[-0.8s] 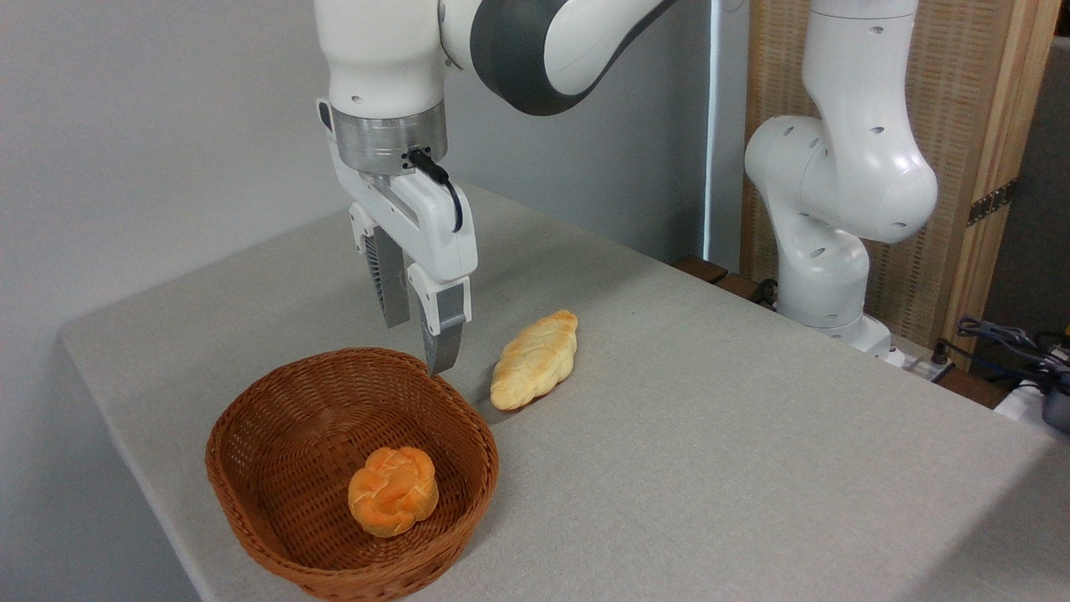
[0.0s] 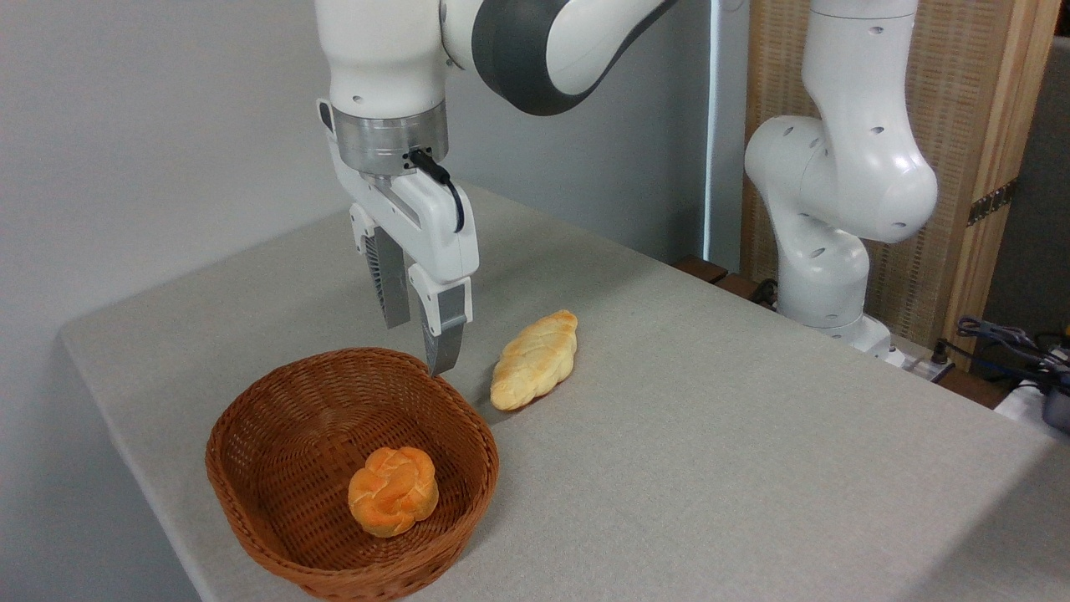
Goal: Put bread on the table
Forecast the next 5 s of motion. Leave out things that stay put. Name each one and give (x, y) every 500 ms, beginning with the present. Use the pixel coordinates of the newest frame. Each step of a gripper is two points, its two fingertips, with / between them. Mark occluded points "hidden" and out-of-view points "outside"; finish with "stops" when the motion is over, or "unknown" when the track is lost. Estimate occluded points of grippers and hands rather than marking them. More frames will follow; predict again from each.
round orange bread roll: (393, 490) (393, 490) (393, 490) (393, 490) (393, 490) (394, 491) (394, 490) (394, 486) (393, 483) (394, 457) (437, 408)
robot gripper: (396, 324)/(438, 373) (396, 329)/(439, 377) (396, 333)/(441, 381) (383, 359)/(428, 409) (374, 420)/(416, 470) (376, 460)/(407, 506) (374, 469)/(398, 510) (369, 473)/(390, 508) (365, 477)/(383, 506) (361, 455)/(382, 479) (403, 409)/(429, 428)

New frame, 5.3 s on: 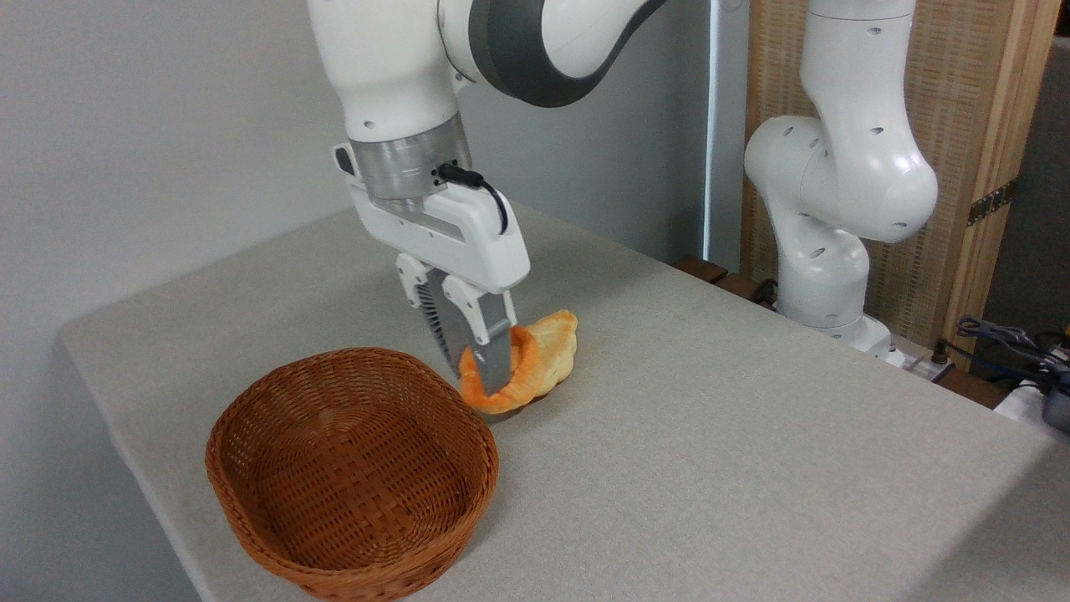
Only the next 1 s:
round orange bread roll: (502, 370) (573, 363) (577, 363)
robot gripper: (468, 375)/(497, 391) (540, 370)/(568, 388) (543, 370)/(572, 390)

